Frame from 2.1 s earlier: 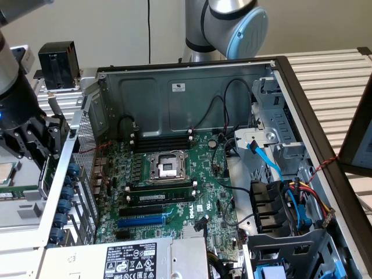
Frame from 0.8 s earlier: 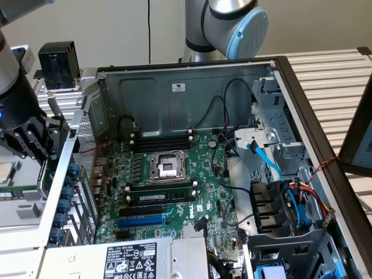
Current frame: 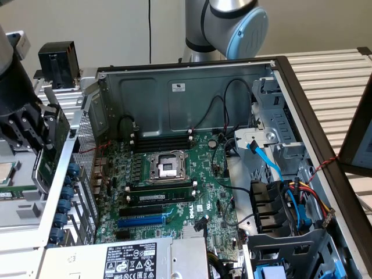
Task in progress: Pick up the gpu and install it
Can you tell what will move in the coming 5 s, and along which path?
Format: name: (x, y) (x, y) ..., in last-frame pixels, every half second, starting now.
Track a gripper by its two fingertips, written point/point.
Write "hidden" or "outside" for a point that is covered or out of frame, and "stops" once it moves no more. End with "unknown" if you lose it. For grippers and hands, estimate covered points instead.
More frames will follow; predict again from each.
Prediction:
green graphics card with black fan: (51, 150) (48, 139) (44, 127) (40, 116) (36, 104) (37, 93) (38, 81) (39, 70) (42, 61) (50, 63) (58, 65)
gripper: (42, 175)/(33, 176) (38, 164)/(28, 165) (32, 152)/(23, 154) (27, 140)/(17, 142) (22, 128)/(11, 129) (17, 115)/(7, 116) (21, 100)/(10, 102) (26, 86)/(15, 88) (38, 80)/(26, 82) (51, 80)/(39, 82) (61, 81)/(49, 83)

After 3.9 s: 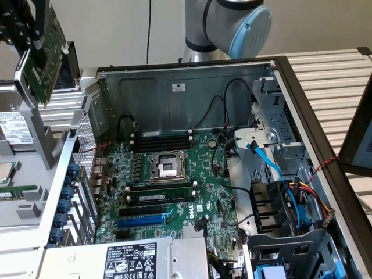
green graphics card with black fan: (40, 61) (48, 63) (56, 65) (65, 67) (73, 69) (81, 72) (89, 77) (98, 81) (108, 85) (121, 87) (133, 89)
gripper: (35, 81)/(23, 83) (48, 80)/(36, 82) (59, 81)/(47, 82) (66, 83)/(54, 85) (72, 86)/(60, 88) (84, 87)/(72, 89) (94, 88)/(82, 89) (104, 89)/(91, 89) (118, 90)/(105, 91) (133, 92)/(120, 92) (149, 93)/(136, 94)

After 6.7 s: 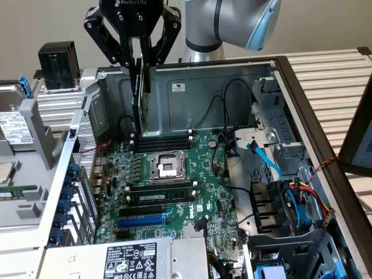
gripper: (156, 97)/(143, 97) (155, 97)/(142, 98) (154, 98)/(141, 100) (153, 100)/(140, 102) (152, 100)/(139, 103) (150, 101)/(138, 104) stops

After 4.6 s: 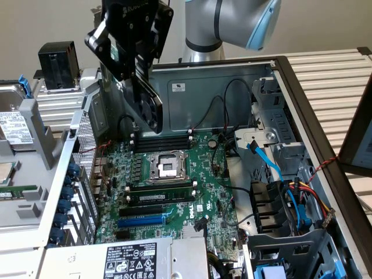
green graphics card with black fan: (135, 93) (134, 93) (138, 92) (140, 92) (141, 92) (139, 92) (137, 92) (138, 93) (139, 94) (141, 97) (142, 99)
gripper: (150, 101)/(139, 106) (149, 101)/(139, 106) (154, 101)/(145, 106) (159, 101)/(150, 106) (159, 101)/(150, 107) (158, 101)/(151, 107) (157, 102)/(151, 108) (159, 102)/(153, 109) (163, 103)/(158, 110) (165, 104)/(162, 111) (168, 106)/(165, 112)

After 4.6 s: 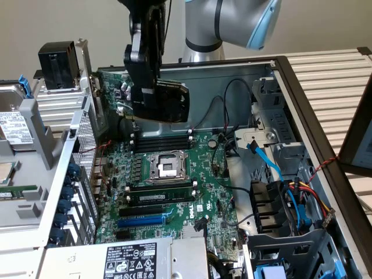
green graphics card with black fan: (141, 97) (142, 99) (142, 101) (142, 103) (143, 105) (142, 106) (141, 107) (140, 108) (139, 112) (138, 117) (137, 121)
gripper: (166, 105)/(163, 111) (168, 106)/(166, 113) (170, 107)/(168, 114) (169, 109)/(168, 116) (169, 109)/(168, 116) (169, 109)/(168, 116) (167, 110)/(166, 117) (166, 112)/(165, 118) (164, 113)/(163, 120) (162, 119)/(161, 126) (162, 127)/(161, 134)

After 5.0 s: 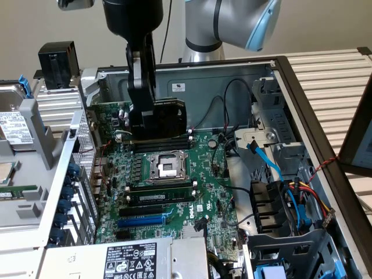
green graphics card with black fan: (137, 121) (137, 129) (138, 135) (138, 140) (138, 146) (138, 151) (137, 153) (137, 155) (136, 158) (136, 163) (136, 170)
gripper: (162, 127)/(161, 134) (162, 135)/(161, 142) (163, 142)/(162, 149) (164, 145)/(163, 153) (164, 152)/(163, 159) (163, 158)/(162, 165) (163, 160)/(162, 167) (162, 160)/(160, 168) (161, 164)/(159, 172) (161, 171)/(159, 179) (161, 179)/(160, 187)

